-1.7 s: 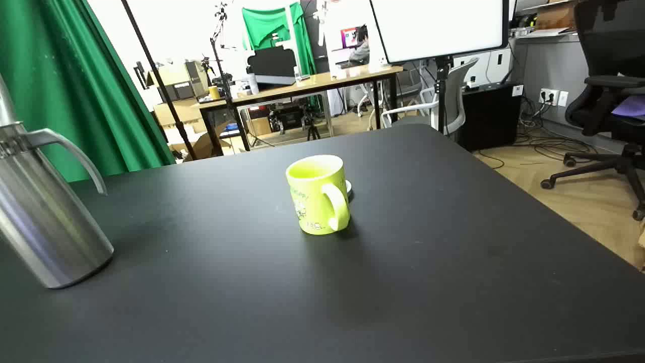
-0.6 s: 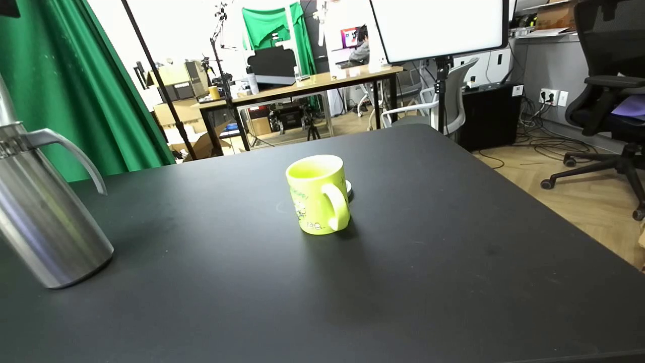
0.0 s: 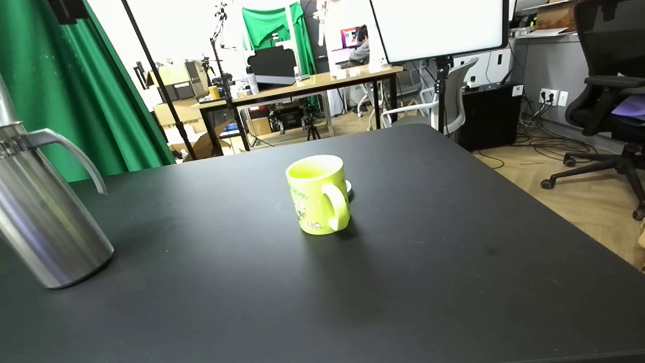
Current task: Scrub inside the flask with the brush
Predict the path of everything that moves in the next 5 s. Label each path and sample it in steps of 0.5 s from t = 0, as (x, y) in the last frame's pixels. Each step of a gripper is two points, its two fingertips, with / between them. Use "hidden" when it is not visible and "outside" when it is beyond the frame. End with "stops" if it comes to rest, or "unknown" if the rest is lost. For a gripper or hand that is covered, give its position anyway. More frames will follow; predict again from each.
black robot gripper: (66, 23)/(81, 18) (47, 37)/(67, 37) (28, 51)/(53, 57) (10, 64)/(39, 75) (5, 69)/(23, 78) (0, 75)/(8, 81) (0, 75)/(8, 81) (0, 82)/(10, 86) (0, 94)/(11, 95) outside outside

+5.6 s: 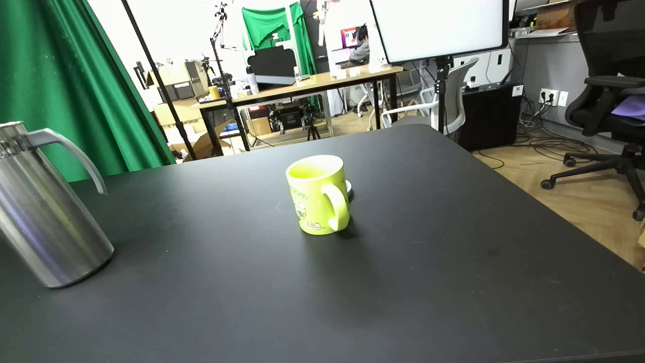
stainless steel flask: (46, 207) (51, 204) (54, 202) (53, 202) (43, 206) (37, 209) (36, 207) (35, 207) (34, 207) (26, 211) (26, 211)

